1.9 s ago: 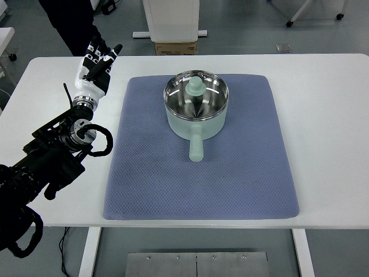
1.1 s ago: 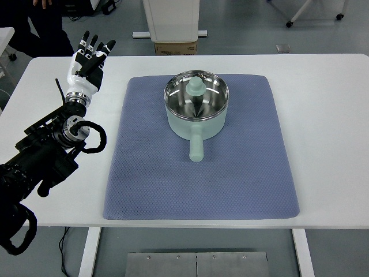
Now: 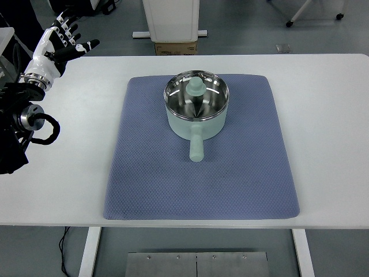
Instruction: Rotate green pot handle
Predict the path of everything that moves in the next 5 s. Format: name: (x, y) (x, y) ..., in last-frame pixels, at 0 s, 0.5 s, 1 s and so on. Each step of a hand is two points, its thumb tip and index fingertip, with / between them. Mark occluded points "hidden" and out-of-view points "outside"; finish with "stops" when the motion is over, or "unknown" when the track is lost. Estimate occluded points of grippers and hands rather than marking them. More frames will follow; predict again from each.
black and white robot hand: (98, 42)/(68, 9) (110, 29)/(78, 2) (130, 18)/(110, 0) (155, 44)/(166, 0) (181, 84)/(227, 27) (186, 127)/(248, 88) (182, 153)/(247, 135) (177, 166)/(239, 157) (175, 171)/(234, 168) (171, 172)/(228, 172) (166, 171)/(222, 172)

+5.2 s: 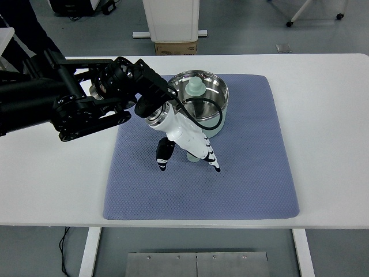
green pot with lid: (196, 108) (193, 108) (190, 108) (186, 107) (183, 105) (181, 104) stops
black and white robot hand: (163, 170)/(219, 171) (153, 166)/(207, 167) (141, 164)/(195, 164) (126, 159)/(180, 157) (110, 153)/(164, 149) (99, 146)/(152, 138) (95, 140)/(147, 130) (95, 138)/(147, 127) (95, 128)/(149, 114) (108, 102)/(161, 76) (132, 59)/(162, 19)

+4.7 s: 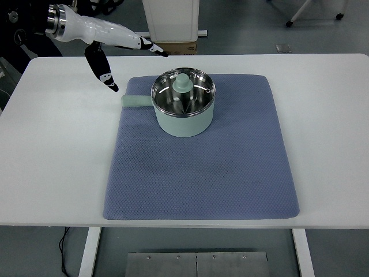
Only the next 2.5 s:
black and white robot hand: (117, 91)/(167, 56) (140, 41)/(158, 0) (134, 23)/(107, 0) (110, 17)/(70, 0) (118, 36)/(83, 14) (117, 50)/(85, 36)

